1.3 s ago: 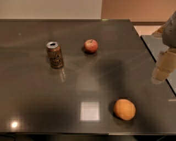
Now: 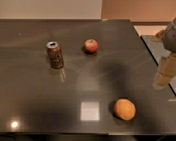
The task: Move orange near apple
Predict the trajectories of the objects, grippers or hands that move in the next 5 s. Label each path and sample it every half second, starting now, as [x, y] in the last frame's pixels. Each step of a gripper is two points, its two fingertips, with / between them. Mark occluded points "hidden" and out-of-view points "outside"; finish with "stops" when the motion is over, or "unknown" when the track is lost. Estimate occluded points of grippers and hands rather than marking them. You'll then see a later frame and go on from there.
orange: [125, 110] [125, 110] [125, 110] [125, 110] [125, 110] [125, 110] [125, 110] [124, 104] [119, 90] [109, 71] [100, 53]
robot gripper: [150, 40]/[156, 88] [142, 51]/[154, 101] [133, 63]/[150, 117] [125, 73]/[144, 130] [117, 81]/[139, 139] [116, 89]/[131, 131] [115, 98]/[124, 123] [115, 93]/[122, 116] [111, 80]/[117, 100] [103, 62]/[106, 79] [96, 45]/[96, 59]

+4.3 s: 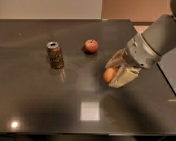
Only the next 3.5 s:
orange: [112, 77] [103, 59] [102, 50] [104, 46] [106, 46] [107, 47] [106, 50] [106, 53]
robot gripper: [106, 67]/[109, 86] [99, 50]/[100, 66] [98, 43]/[97, 56] [100, 39]/[99, 50] [103, 39]/[101, 49] [104, 41]/[102, 51] [104, 43]/[101, 53] [104, 46]/[101, 56]

